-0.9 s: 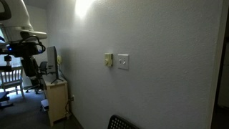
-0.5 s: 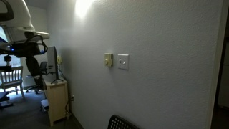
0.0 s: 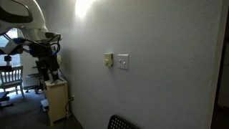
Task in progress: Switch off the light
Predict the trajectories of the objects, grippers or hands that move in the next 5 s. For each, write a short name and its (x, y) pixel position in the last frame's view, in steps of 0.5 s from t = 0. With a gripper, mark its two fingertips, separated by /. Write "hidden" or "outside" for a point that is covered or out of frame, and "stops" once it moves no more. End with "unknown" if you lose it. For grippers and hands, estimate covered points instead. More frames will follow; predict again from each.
black robot gripper: (56, 80)/(47, 80) (76, 70)/(61, 75) (84, 70)/(70, 76) (92, 70)/(78, 78) (100, 70)/(86, 79) (102, 68)/(89, 77) (108, 65)/(99, 74) (114, 59)/(109, 68) (118, 58)/(113, 66) (120, 57)/(114, 66) (120, 60)/(113, 68)

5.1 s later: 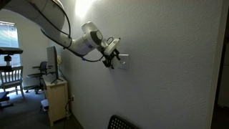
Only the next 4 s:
black robot gripper: (120, 60)/(113, 69) (119, 68)/(110, 75) (118, 73)/(108, 80) (120, 64)/(112, 71) (121, 60)/(114, 68) (121, 61)/(114, 69) (121, 61)/(113, 70) (119, 61)/(110, 69) (112, 58)/(101, 65)

